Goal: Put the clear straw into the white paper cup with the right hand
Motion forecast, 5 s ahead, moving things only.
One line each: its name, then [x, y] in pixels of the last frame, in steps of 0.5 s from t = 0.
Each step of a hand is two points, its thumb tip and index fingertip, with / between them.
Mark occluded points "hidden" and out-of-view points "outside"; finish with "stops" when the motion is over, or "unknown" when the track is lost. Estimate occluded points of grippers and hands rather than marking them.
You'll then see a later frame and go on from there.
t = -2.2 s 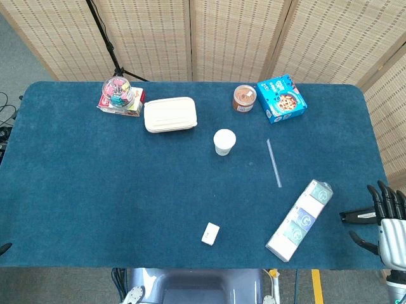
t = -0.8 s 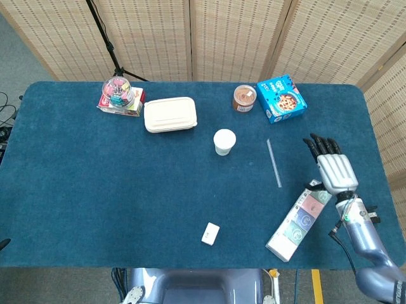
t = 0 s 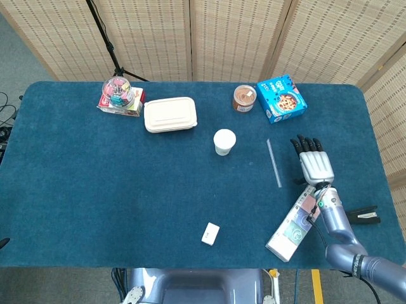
clear straw: [274, 163] [274, 163] [273, 163] [269, 163] [264, 162] stops
right robot hand: [294, 181]/[291, 140] [295, 182]/[291, 142] [286, 184]/[280, 145] [276, 180]/[269, 140] [273, 175]/[269, 136] [267, 183]/[262, 144] [261, 186]/[255, 147] [261, 187]/[254, 149] [261, 190]/[251, 164] [263, 180]/[256, 162] [263, 177]/[257, 163]

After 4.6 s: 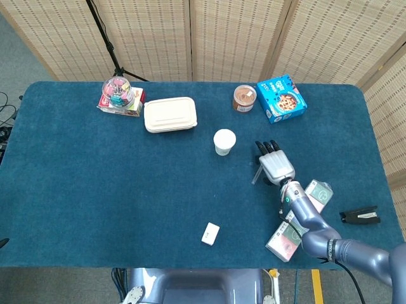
clear straw: [265, 163] [265, 163] [265, 163] [266, 164] [269, 167] [269, 167] [263, 163] [250, 148] [239, 132] [227, 126] [220, 127]
right robot hand: [264, 179]/[257, 162] [263, 176]/[257, 163] [262, 174]/[257, 164] [263, 173]/[258, 165] [263, 173]/[259, 167] [262, 173]/[258, 168] [255, 169]/[252, 163] [240, 156]/[239, 149] [229, 134]/[229, 128] [223, 125]/[225, 118] [219, 123]/[221, 116]

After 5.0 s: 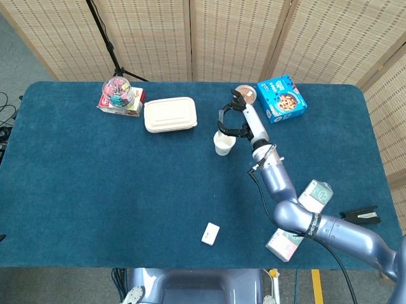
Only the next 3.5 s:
clear straw: [220, 127] [223, 128] [225, 131] [223, 136] [214, 141] stops
right robot hand: [219, 123]/[221, 116] [222, 125]/[224, 118] [223, 128]/[225, 121] [221, 133]/[224, 123] [217, 141]/[223, 113] [233, 148]/[238, 105] [293, 170]/[299, 126] [333, 209]/[345, 162]

